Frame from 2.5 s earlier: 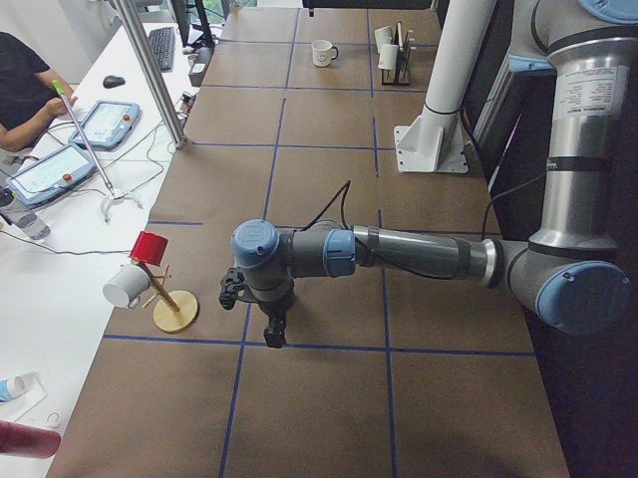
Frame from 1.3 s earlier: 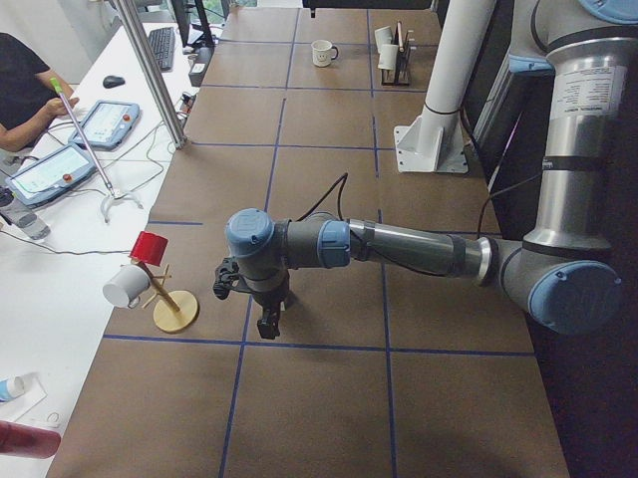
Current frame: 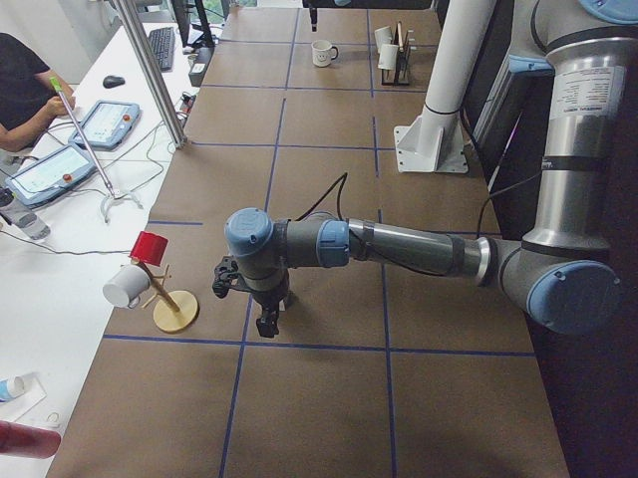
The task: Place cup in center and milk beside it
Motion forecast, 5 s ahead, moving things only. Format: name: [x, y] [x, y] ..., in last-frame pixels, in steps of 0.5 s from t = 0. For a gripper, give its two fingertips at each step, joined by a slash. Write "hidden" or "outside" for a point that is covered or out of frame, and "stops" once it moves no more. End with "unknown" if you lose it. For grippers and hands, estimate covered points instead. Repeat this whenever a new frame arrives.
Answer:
white mug with black handle: [323, 53] [323, 53] [323, 53] [315, 69] [305, 91] [295, 112] [294, 126] stops
robot's left gripper: [275, 333]/[284, 298] [271, 330]/[281, 296] [272, 330]/[281, 296] [272, 332]/[282, 297] [271, 333]/[281, 298] [269, 332]/[279, 298] [269, 332]/[279, 297] [266, 329]/[277, 295] [247, 298]/[257, 265] [246, 276]/[254, 245] [256, 287]/[263, 257]
robot's right gripper: [316, 36]/[314, 29] [320, 52]/[319, 45] [322, 56]/[321, 51] [317, 52]/[317, 52] [302, 62]/[302, 62] [293, 103]/[293, 103] [296, 125]/[297, 124] [295, 126]/[297, 122] [291, 85]/[297, 79] [297, 66]/[301, 59] [298, 66]/[302, 59]

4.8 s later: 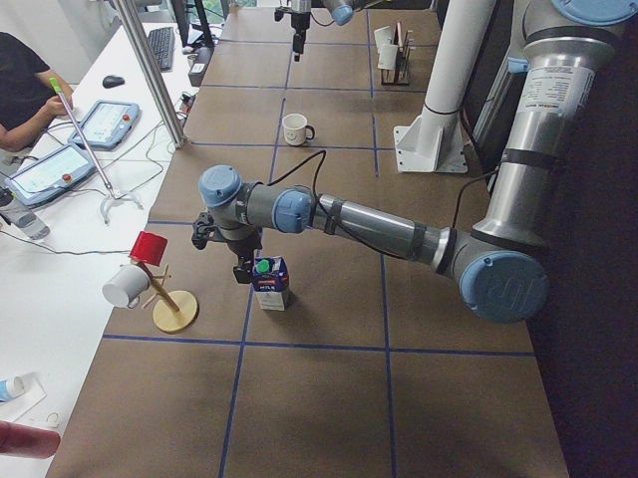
blue and white milk carton: [271, 284] [271, 284] [271, 284] [271, 284] [269, 225] [271, 170] [286, 151] [298, 136] stops
robot's left gripper: [252, 282]/[259, 252] [259, 289]/[266, 260] [264, 289]/[271, 261] [266, 284]/[271, 263] [248, 222]/[252, 211] [276, 153]/[278, 145] [293, 131]/[294, 124] [300, 129]/[300, 122] [300, 128]/[300, 121] [298, 129]/[299, 113] [287, 113]/[289, 95]

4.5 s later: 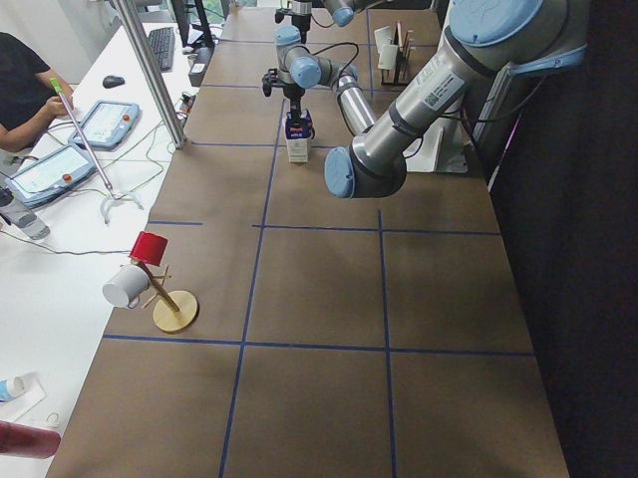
robot's left gripper: [298, 130]/[299, 113] [288, 113]/[289, 95] [273, 129]/[278, 109] [234, 208]/[249, 185] [213, 304]/[233, 273] [222, 321]/[239, 287] [223, 319]/[236, 284] [227, 321]/[240, 285] [228, 317]/[242, 283] [227, 313]/[242, 279] [227, 311]/[242, 278]
robot's right gripper: [298, 67]/[302, 60] [298, 67]/[302, 60] [294, 51]/[298, 44] [301, 10]/[302, 2] [311, 2]/outside [312, 3]/outside [312, 5]/outside [312, 9]/[312, 2] stops

